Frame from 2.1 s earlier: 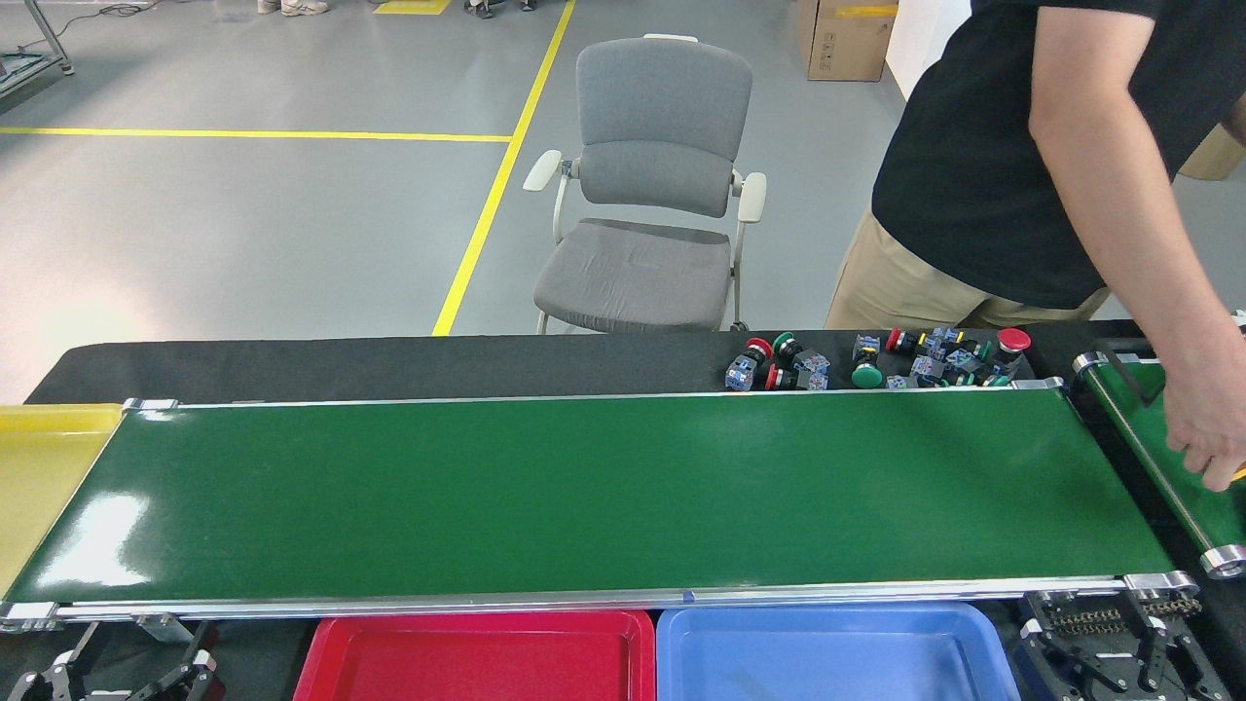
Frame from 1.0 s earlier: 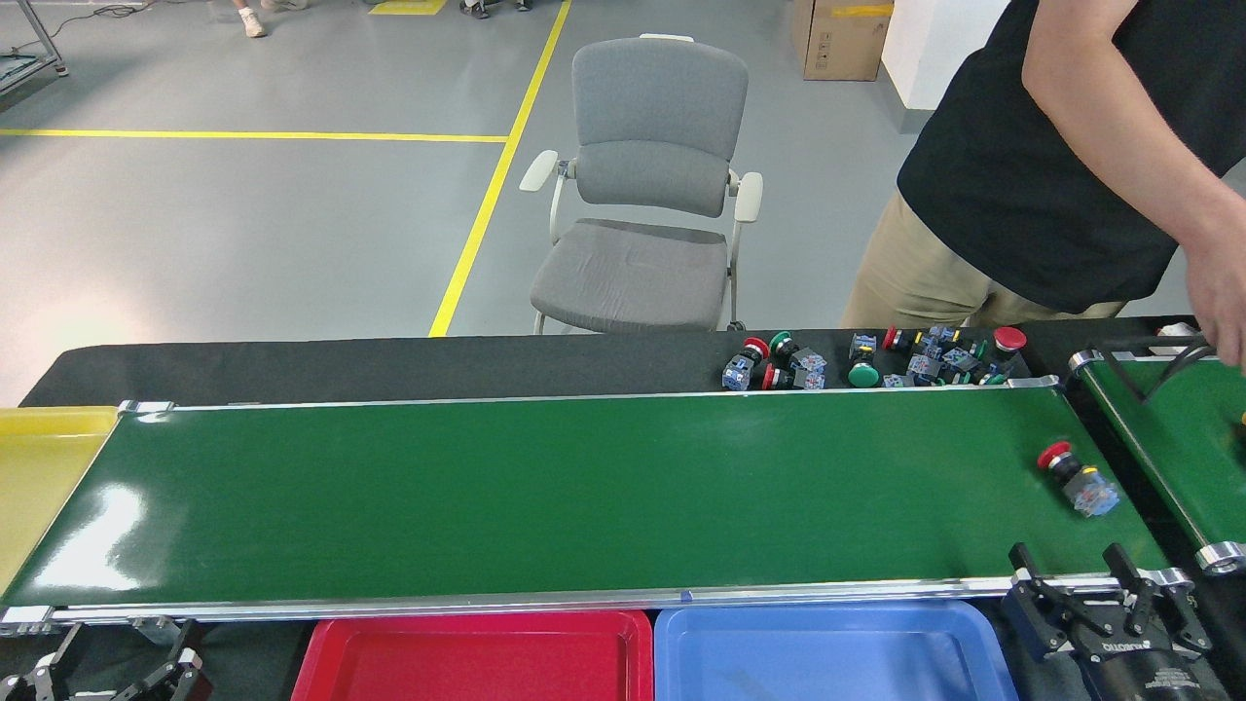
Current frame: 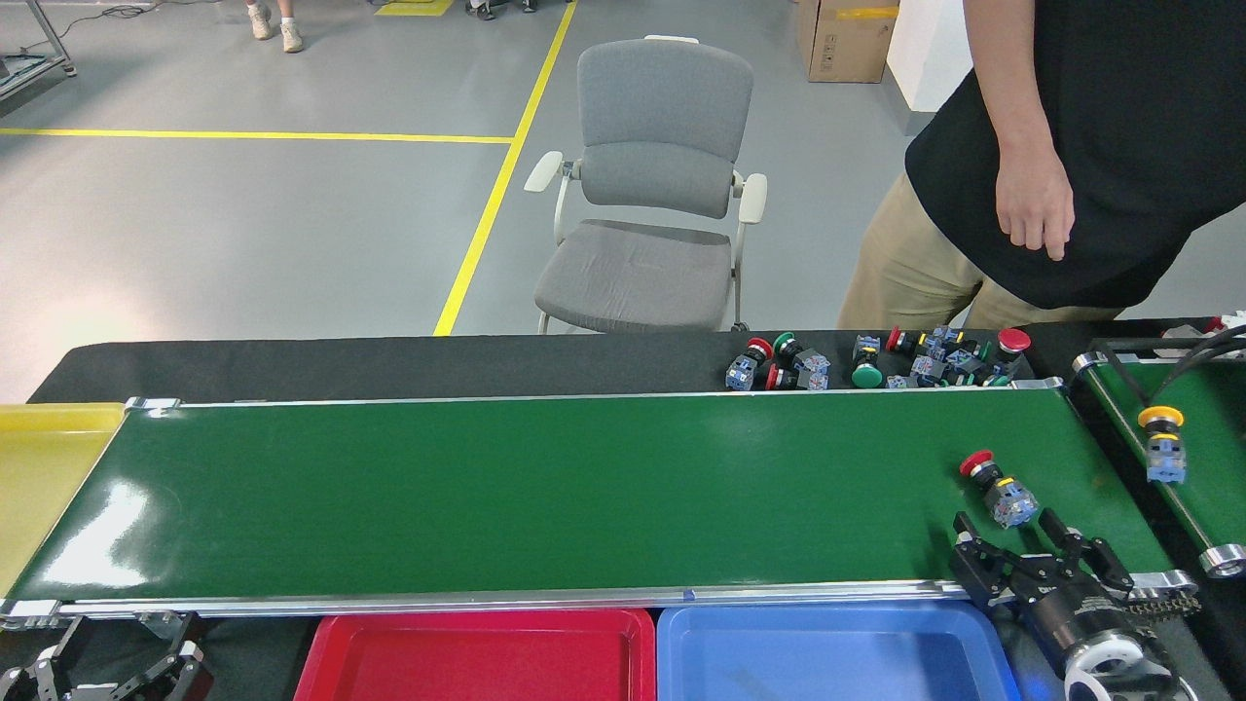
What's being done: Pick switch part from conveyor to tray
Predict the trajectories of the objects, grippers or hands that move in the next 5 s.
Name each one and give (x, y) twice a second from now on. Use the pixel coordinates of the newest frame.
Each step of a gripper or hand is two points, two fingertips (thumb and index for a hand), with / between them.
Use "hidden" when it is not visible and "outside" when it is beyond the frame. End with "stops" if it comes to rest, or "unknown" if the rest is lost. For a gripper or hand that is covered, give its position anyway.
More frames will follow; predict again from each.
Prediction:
red push-button switch: (999, 489) (949, 489) (806, 498) (553, 653) (475, 691) (475, 691) (478, 689) (485, 686) (476, 689) (443, 696) (441, 696)
yellow push-button switch: (1162, 444) (1008, 454) (974, 457) (952, 464) (911, 463) (873, 463) (839, 463) (782, 479) (608, 587) (589, 691) (588, 691)
yellow push-button switch: hidden (1235, 489) (1157, 508) (1093, 517) (1041, 515) (1003, 518) (966, 519) (930, 522) (887, 522) (843, 521) (795, 519)
red push-button switch: hidden (1226, 429) (1189, 435) (1147, 450) (1092, 443) (1058, 446) (1020, 447) (991, 451) (950, 450) (911, 449) (865, 447)
red push-button switch: hidden hidden hidden (1242, 440) (1207, 448) (1151, 465) (1072, 490) (1039, 494) (996, 493) (956, 492) (908, 490)
green push-button switch: hidden hidden hidden hidden hidden hidden hidden (1225, 477) (1139, 503) (1078, 505) (1030, 505)
red push-button switch: hidden hidden hidden hidden hidden hidden hidden hidden hidden (1236, 474) (1174, 490)
white circuit breaker: hidden hidden hidden hidden hidden hidden hidden hidden hidden (1094, 208) (1156, 320)
red push-button switch: (748, 364) (748, 364) (748, 364) (763, 367) (760, 366) (766, 368) stops
red push-button switch: (794, 380) (794, 380) (794, 380) (810, 383) (809, 382) (812, 384) (816, 384) stops
green push-button switch: (800, 356) (800, 356) (802, 356) (816, 360) (814, 359) (818, 360) stops
hand on the left: (1067, 226)/(1057, 259) (988, 297)/(967, 326) (966, 322)/(948, 353) (1184, 327)/(1184, 352) outside (1238, 345)/(1229, 365) (1238, 341)/(1215, 362) outside (1223, 255)/(1211, 282) (1121, 190)/(1074, 249) (1176, 225)/(1146, 273)
robot's left gripper: (97, 623)/(198, 622) (97, 622)/(197, 620) (97, 622)/(197, 620) (100, 611)/(200, 609) (135, 610)/(230, 614) (136, 608)/(231, 612) (137, 603)/(231, 607) (159, 588)/(250, 594) stops
robot's right gripper: (1040, 516)/(963, 520) (973, 511)/(954, 513) (876, 499)/(873, 500) (640, 598)/(587, 680) (967, 570)/(887, 581) (970, 551)/(885, 549) (878, 484)/(800, 484) (812, 468)/(811, 468) (608, 576)/(555, 654) (788, 579)/(714, 610) (949, 630)/(862, 629)

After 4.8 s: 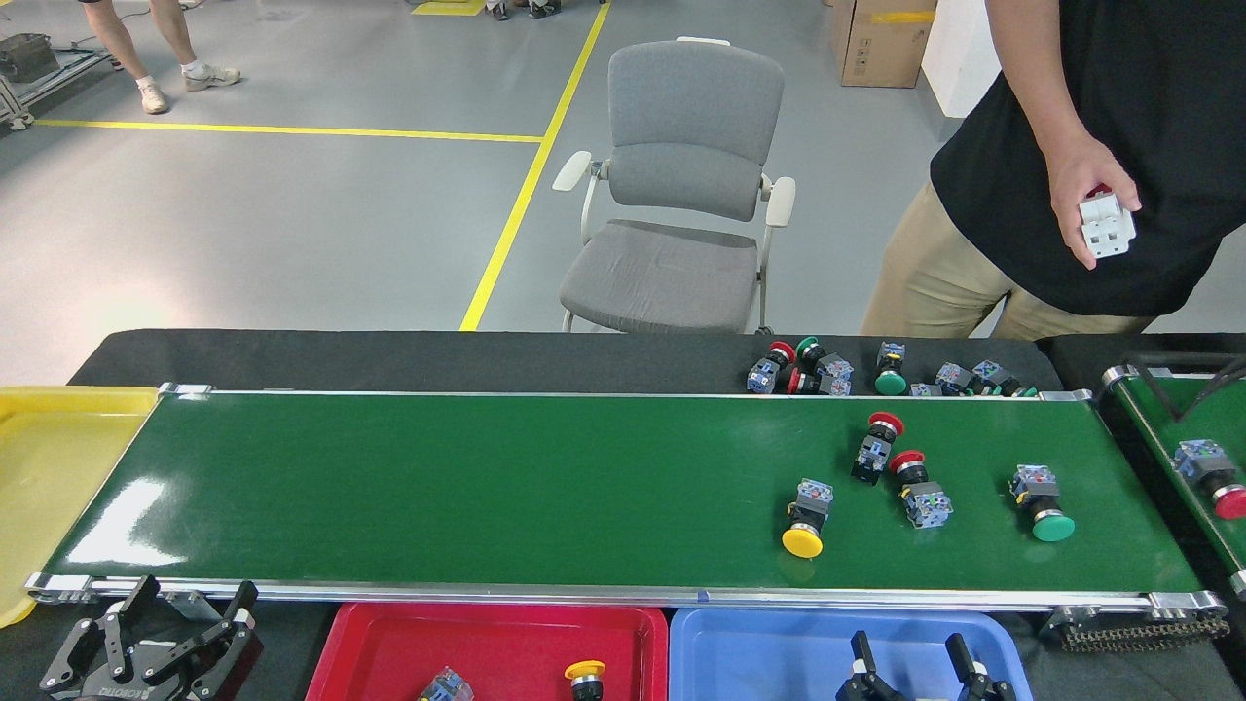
yellow push-button switch: (586, 691) (592, 691) (600, 689) (602, 690) (611, 695) (610, 697) (615, 695) (615, 695) (615, 695) (613, 695) (636, 695)
yellow push-button switch: (808, 518) (772, 520) (741, 518) (717, 521) (549, 687) hidden hidden hidden hidden hidden hidden
red push-button switch: (876, 446) (846, 450) (818, 450) (778, 450) (740, 448) (696, 446) (667, 444) (627, 442) (586, 440) (546, 449) (533, 484)
red push-button switch: (921, 489) (887, 493) (857, 496) (817, 493) (775, 491) (729, 489) (699, 487) (655, 483) (613, 479) (588, 472) (590, 468)
green push-button switch: (1042, 502) (1010, 508) (982, 512) (940, 510) (895, 508) (848, 504) (817, 504) (774, 501) (749, 499) (622, 568) (529, 685)
red push-button switch: (1213, 477) (1109, 512) (1079, 518) (1039, 518) (995, 516) (947, 512) (915, 512) (869, 509) (827, 501) (779, 497) (749, 498)
white circuit breaker: (1106, 226) (1238, 477) (1208, 488) (1124, 483) (1074, 483) (1027, 481) (997, 483) (951, 479) (905, 475) (857, 470) (831, 473)
red push-button switch: hidden hidden hidden hidden (1227, 472) (1100, 478) (1076, 482) (1031, 479) (987, 477) (939, 472) (914, 477)
green push-button switch: hidden hidden hidden hidden hidden hidden hidden hidden hidden (1173, 549) (1118, 554)
green push-button switch: hidden hidden hidden hidden hidden hidden hidden hidden hidden (1227, 520) (1169, 541)
red push-button switch: (769, 368) (779, 370) (791, 372) (794, 372) (794, 372) (789, 372) (796, 372) (796, 372) (794, 372) (791, 370) (813, 372)
red push-button switch: (820, 384) (830, 386) (841, 389) (843, 389) (843, 389) (838, 389) (842, 389) (843, 389) (843, 389) (836, 386) (854, 387)
green push-button switch: (823, 360) (833, 362) (847, 364) (849, 364) (849, 364) (853, 362) (860, 364) (860, 364) (860, 364) (894, 345) (1062, 289)
hand on the left: (1135, 206)/(1090, 267) (1242, 258)/(1236, 283) (1127, 282)/(1115, 309) (1027, 277)/(1007, 302) (983, 346)/(951, 360) (943, 378)/(943, 401) (949, 380)/(946, 405) (1210, 385)/(1213, 408) (1240, 478)/(1242, 518) (892, 303)/(867, 335) (850, 357)/(835, 385)
hand on the right: outside outside outside outside (1067, 312)/(1085, 366) (961, 359)/(1032, 403) (969, 365)/(1034, 407) outside outside (1067, 284)/(1072, 325) (1074, 274)/(1092, 316)
robot's left gripper: (160, 582)/(251, 589) (162, 585)/(253, 592) (172, 584)/(262, 592) (176, 581)/(266, 590) (169, 570)/(259, 581) (215, 557)/(300, 576) (444, 468)/(515, 510) (519, 447)/(582, 485) (533, 447)/(593, 478) (538, 452)/(542, 453) (541, 465)/(543, 467)
robot's right gripper: (949, 639)/(863, 637) (848, 547)/(766, 562) (760, 504)/(722, 510) (720, 505)/(719, 506) (630, 609)/(563, 685) (942, 625)/(850, 621) (899, 547)/(811, 543) (814, 499)/(742, 501) (753, 489)/(751, 489) (657, 540)/(587, 597) (784, 554)/(711, 593)

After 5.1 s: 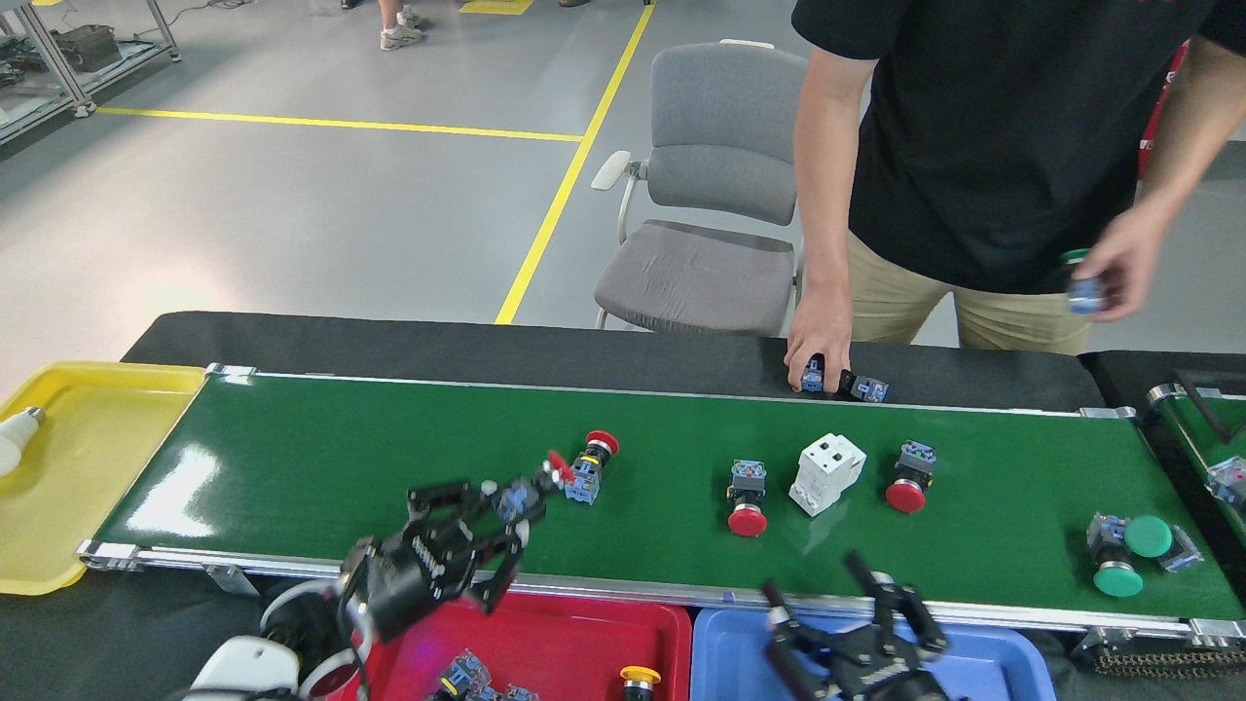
red push-button switch: (532, 489) (444, 597) (432, 650) (437, 648) (440, 645) (428, 650) (433, 647) stops
red push-button switch: (590, 467) (554, 465) (520, 461) (487, 457) (453, 454) (406, 454) (402, 455) (501, 600) (586, 646) stops
green push-button switch: (518, 699) (520, 699) (524, 699) (528, 699) (531, 697) (522, 699) (523, 699) (522, 699) (492, 699) stops
red push-button switch: (746, 498) (710, 496) (674, 495) (636, 492) (600, 487) (551, 485) (514, 480) (475, 477) (437, 475) (402, 471) (373, 464)
white circuit breaker: (827, 473) (790, 473) (756, 471) (718, 468) (682, 464) (631, 460) (594, 456) (553, 454) (513, 451) (478, 447) (448, 443)
red push-button switch: (911, 477) (875, 477) (842, 477) (804, 474) (767, 470) (718, 464) (682, 462) (641, 460) (603, 457) (569, 453) (539, 448)
green push-button switch: (1112, 555) (1076, 557) (1038, 559) (993, 551) (943, 526) (803, 510) (592, 675) hidden hidden hidden hidden
green push-button switch: (1162, 543) (1125, 545) (1087, 547) (1046, 546) (1004, 542) (949, 535) (908, 534) (863, 532) (820, 529) (781, 525) (744, 517)
green push-button switch: (1234, 489) (1175, 524) (1137, 528) (1097, 529) (1056, 524) (1003, 514) (963, 514) (921, 512) (879, 510) (839, 506) (803, 503)
green push-button switch: hidden hidden hidden hidden (1176, 545) (1124, 532) (1085, 533) (1042, 532) (999, 528) (960, 525) (922, 522)
red push-button switch: (816, 372) hidden hidden hidden hidden (1242, 481) (1162, 524) (1114, 528) (1069, 526) (1030, 524) (992, 522)
red push-button switch: (857, 388) hidden hidden hidden hidden hidden hidden (1205, 526) (1136, 522) (1096, 524) (1058, 522)
green push-button switch: (1083, 282) hidden hidden hidden hidden hidden hidden hidden hidden (1193, 524) (1133, 522)
hand on the left: (845, 364)/(831, 391) outside outside (1169, 267)/(1147, 300) (1118, 285)/(1098, 312) (992, 263)/(974, 289) (992, 278)/(976, 303) (1061, 294)/(1046, 321) (1186, 352)/(1143, 358) (1162, 364)/(1127, 359) (1145, 359)/(1158, 381)
hand on the right: (1075, 273)/(1094, 315) outside outside outside outside outside (1209, 273)/(1203, 290) outside outside outside outside
robot's left gripper: (532, 495)/(536, 499) (412, 580)/(468, 644) (338, 556)/(409, 601) (256, 539)/(342, 554) (371, 458)/(442, 482) (361, 439)/(426, 455) (399, 450)/(399, 450) (458, 560)/(514, 624) (368, 538)/(443, 569) (277, 528)/(359, 537) (316, 463)/(388, 481)
robot's right gripper: (838, 556)/(763, 583) (1042, 640)/(950, 620) (1060, 634)/(965, 611) (1016, 579)/(930, 563) (932, 540)/(930, 540) (814, 519)/(813, 519) (653, 628)/outside (957, 601)/(869, 611) (1052, 648)/(956, 635) (898, 561)/(814, 568) (856, 527)/(775, 533)

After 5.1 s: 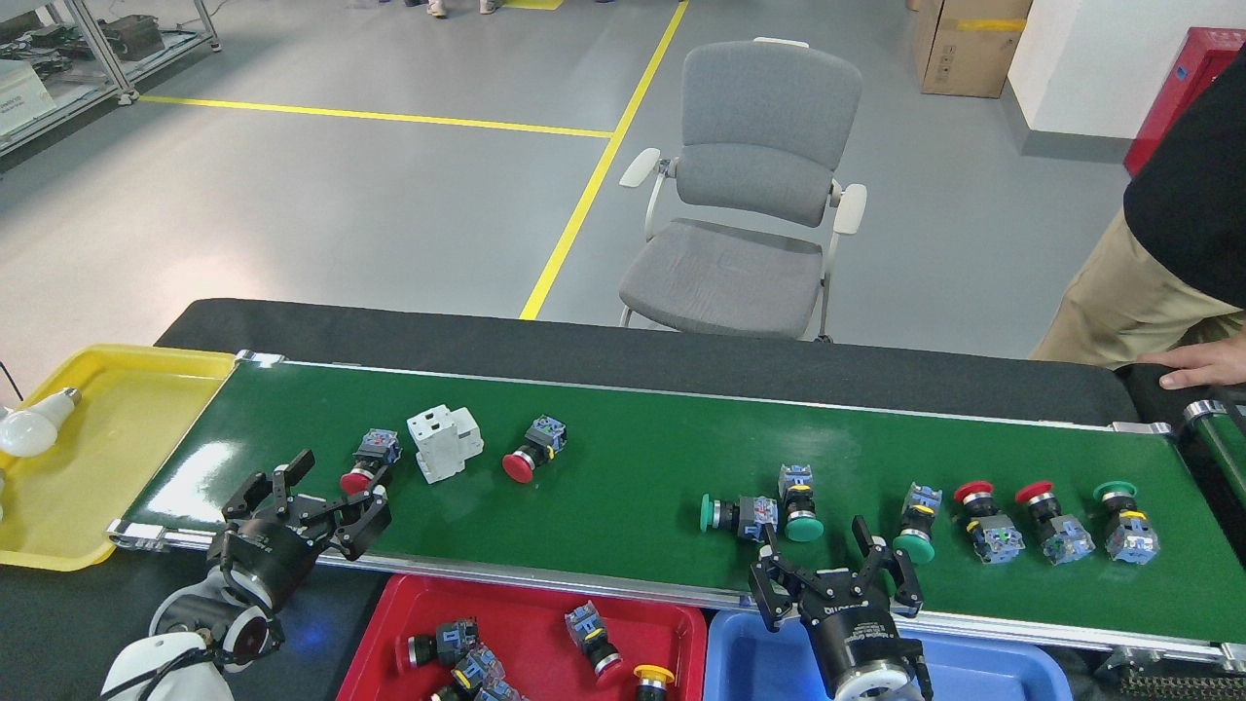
red push-button switch: (467, 676) (467, 674) (475, 670) (485, 670) (467, 686) (452, 696) (450, 697) (429, 699) (438, 697) (458, 691) hidden
red push-button switch: (594, 643) (594, 641) (604, 641) (566, 642) (567, 639) (561, 639) (559, 639) (534, 642) (549, 637) (570, 635) (575, 643)
red push-button switch: (370, 463) (341, 457) (371, 458) (488, 622) (503, 653) (497, 654) (495, 654) (470, 662) (483, 654) (502, 649) (498, 657)
white circuit breaker: (444, 442) (415, 438) (421, 428) (440, 409) (403, 407) (362, 405) (327, 403) (254, 416) (244, 405) (245, 385) (203, 394)
red push-button switch: (535, 448) (504, 444) (486, 438) (468, 430) (426, 430) (386, 429) (346, 423) (272, 438) (281, 433) (455, 508) (537, 612)
green push-button switch: (740, 516) (697, 495) (674, 492) (644, 488) (596, 486) (552, 482) (509, 478) (439, 482) (418, 472) (409, 461) (375, 458)
green push-button switch: (798, 502) (763, 499) (755, 512) (698, 614) (680, 638) (674, 637) (672, 635) (645, 633) (660, 631) (677, 633) (677, 634)
green push-button switch: (917, 522) (878, 508) (853, 510) (823, 509) (773, 503) (725, 497) (681, 491) (610, 486) (587, 480) (575, 475) (538, 472)
red push-button switch: (987, 522) (950, 516) (926, 520) (895, 522) (845, 514) (796, 507) (749, 501) (676, 492) (651, 485) (638, 483) (600, 479)
red push-button switch: (1053, 522) (1016, 516) (994, 522) (963, 525) (910, 516) (860, 507) (812, 501) (736, 490) (715, 487) (708, 513) (646, 645)
green push-button switch: (1125, 522) (1086, 516) (1066, 524) (1037, 527) (984, 519) (932, 510) (884, 503) (806, 488) (784, 481) (773, 485) (733, 483)
hand on the left: (1143, 358)/(1162, 384) (1143, 358)/(1157, 382) (1155, 366)/(1181, 390) (1178, 376)/(1203, 399) (1171, 369)/(1194, 394) (1158, 365)/(1182, 388) (1153, 362)/(1175, 386) (1101, 341)/(1123, 363) (1122, 350)/(1145, 374) (1167, 361)/(1185, 385) (1143, 291)/(1122, 315)
robot's left gripper: (315, 458)/(387, 474) (343, 454)/(370, 458) (382, 460)/(389, 461) (455, 588)/(510, 649) (344, 563)/(417, 597) (252, 528)/(331, 543) (283, 435)/(351, 443) (244, 454)/(303, 449) (282, 433)/(288, 432) (446, 521)/(474, 544) (446, 549)/(505, 604)
robot's right gripper: (855, 523)/(774, 530) (766, 493)/(764, 494) (751, 510)/(750, 511) (690, 577)/(619, 637) (983, 628)/(891, 625) (1037, 613)/(941, 601) (869, 550)/(784, 563) (782, 502)/(703, 519) (727, 494)/(701, 501) (722, 499)/(720, 500) (690, 606)/(620, 675)

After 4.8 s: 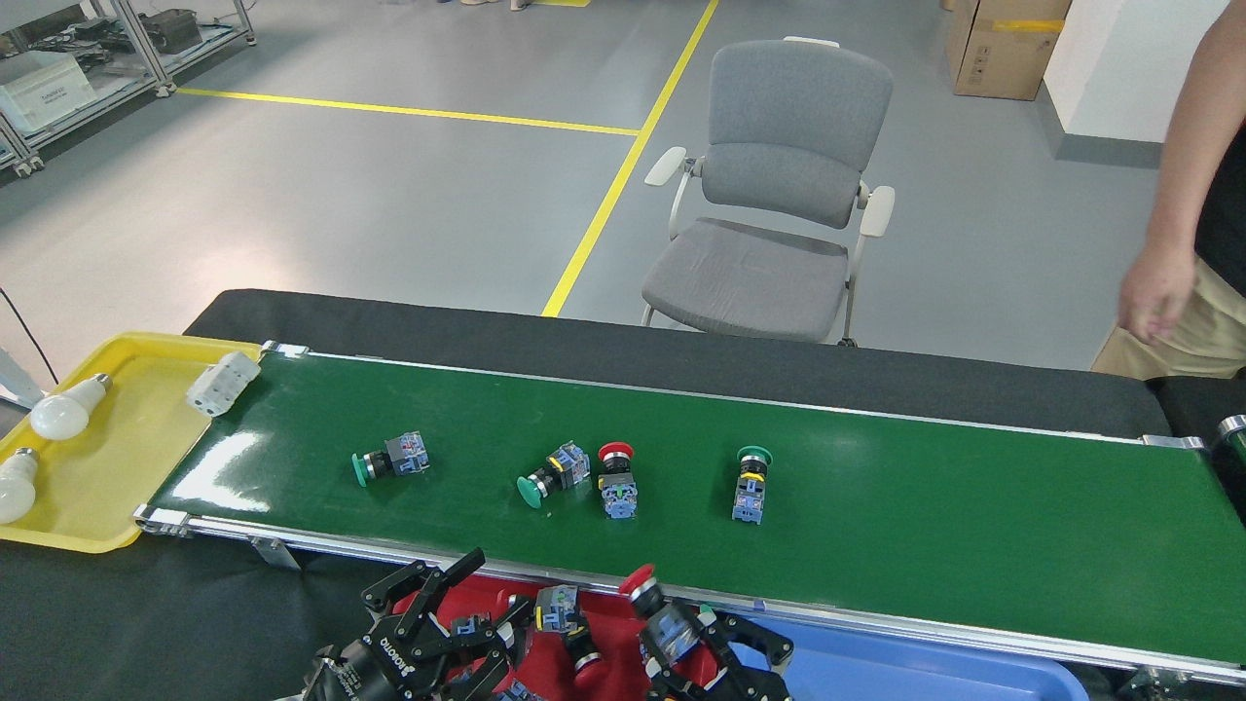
red push-button switch: (454, 637) (447, 641) (429, 652) (413, 662) (417, 660) (423, 657) (428, 654) (424, 656) (397, 675) (383, 685) (387, 683)
red push-button switch: (576, 639) (572, 649) (556, 654) (542, 658) (546, 657) (553, 656) (562, 656) (558, 658) (541, 661) stops
red push-button switch: (500, 650) (494, 664) (476, 673) (460, 679) (464, 676) (472, 675) (482, 679) (477, 682) (462, 686) stops
white circuit breaker: (224, 384) (176, 407) (140, 426) (110, 442) (117, 437) (129, 431) (141, 425) (130, 431) (99, 448) stops
red push-button switch: (537, 609) (537, 615) (515, 621) (497, 627) (502, 626) (512, 624) (519, 624) (509, 629) (494, 635) stops
green push-button switch: (391, 458) (355, 458) (289, 467) (223, 479) (199, 472) (176, 464) (144, 464) (95, 488) (55, 514) stops
green push-button switch: (677, 633) (677, 635) (661, 635) (643, 637) (648, 637) (656, 637) (663, 637) (656, 638) (640, 639) stops
green push-button switch: (555, 473) (517, 471) (452, 475) (389, 481) (399, 490) (426, 547) (457, 645) (447, 656) (431, 663) stops
red push-button switch: (617, 481) (579, 477) (515, 479) (451, 483) (457, 493) (470, 508) (469, 520) (418, 519) (353, 526) (309, 526) (359, 589)
red push-button switch: (660, 613) (628, 684) (610, 685) (594, 687) (598, 686) (605, 685) (612, 685) (606, 687) (591, 689) stops
green push-button switch: (750, 485) (711, 481) (647, 475) (583, 475) (552, 473) (523, 469) (492, 465) (443, 465) (380, 470) (345, 471) (321, 467)
hand on the left: (1174, 315)/(1153, 341) (1106, 263)/(1086, 285) (1093, 285)/(1062, 303) (1075, 294)/(1040, 311) (1090, 302)/(1057, 320) (1110, 311)/(1078, 329) (1126, 316)/(1092, 334) (1106, 306)/(1073, 325) (1066, 287)/(1035, 308) (1050, 271)/(1021, 292) (1051, 251)/(1025, 272)
robot's left gripper: (470, 557)/(526, 617) (355, 525)/(429, 553) (331, 517)/(407, 539) (324, 479)/(393, 498) (354, 478)/(361, 479) (433, 543)/(470, 572) (426, 593)/(491, 641) (283, 589)/(369, 591) (310, 541)/(392, 548) (306, 512)/(315, 512) (350, 568)/(363, 571)
robot's right gripper: (716, 589)/(641, 647) (854, 539)/(769, 568) outside/(1166, 640) outside/(1154, 680) (1236, 690)/(1132, 673) (1233, 696)/(1128, 679) (1230, 692)/(1126, 676) (1229, 681)/(1124, 671) (1212, 693)/(1111, 688) (1205, 697)/(1105, 693) (1200, 699)/(1101, 695)

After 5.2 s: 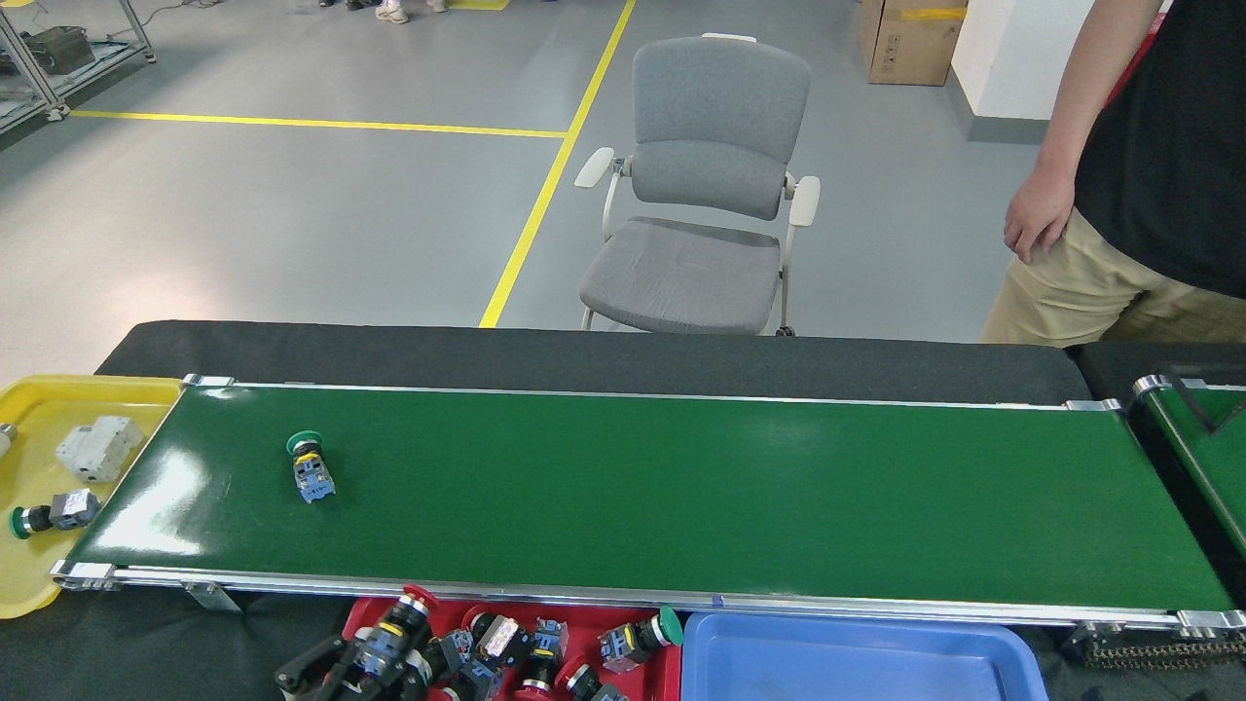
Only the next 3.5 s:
red push-button switch: (387, 683) (385, 687) (379, 689) (375, 691) (325, 698) (325, 699) (338, 693) (349, 694)
red push-button switch: (543, 660) (549, 662) (545, 662) (540, 662) (502, 670) (504, 669) (520, 665) (528, 664)
red push-button switch: (463, 683) (469, 687) (465, 687) (460, 687) (420, 697) (423, 697) (439, 694) (447, 693)
white circuit breaker: (99, 448) (101, 446) (95, 450) (89, 451) (18, 497) (16, 500) (46, 478) (57, 470)
red push-button switch: (496, 635) (500, 641) (496, 643) (491, 643) (450, 656) (451, 657) (469, 652) (478, 649)
green push-button switch: (54, 514) (58, 512) (50, 516) (44, 519) hidden (2, 565) (13, 546) (20, 537)
green push-button switch: (641, 639) (642, 639) (638, 639) (634, 637) (594, 638) (594, 639) (613, 639) (620, 639)
green push-button switch: (432, 662) (434, 666) (430, 666) (425, 666) (382, 684) (383, 683) (404, 674) (412, 672)
red push-button switch: (395, 629) (415, 658) (409, 662) (404, 662) (361, 680) (362, 679) (376, 668) (383, 666)
red push-button switch: (592, 689) (596, 689) (592, 689) (587, 688) (549, 692) (550, 692) (570, 691) (578, 691)
green push-button switch: (310, 465) (273, 463) (228, 465) (185, 464) (70, 507) (121, 508) (359, 625) (418, 672)
hand on the left: (1051, 241)/(1026, 263) (1061, 259)/(1034, 281) (1055, 269)/(1030, 290) (1049, 270)/(1023, 292) (963, 240)/(941, 261) (952, 231)/(931, 251) (982, 231)/(962, 252) (937, 214)/(919, 234)
hand on the right: outside outside outside outside (1125, 312)/(1199, 327) (1144, 316)/(1209, 336) (1184, 330)/(1236, 336) (1211, 341)/(1231, 354)
robot's left gripper: (390, 617)/(438, 641) (351, 635)/(428, 667) (172, 593)/(265, 588) (139, 482)/(222, 469) (63, 510)/(106, 498) (92, 519)/(95, 519) (350, 646)/(384, 668) (392, 661)/outside
robot's right gripper: (1200, 699)/(1101, 694) (1205, 699)/(1105, 694) (1204, 699)/(1105, 694) (1229, 662)/(1123, 648) (1108, 598)/(1018, 603) (1090, 595)/(1002, 603) (1108, 597)/(1018, 603) (1112, 599)/(1020, 604)

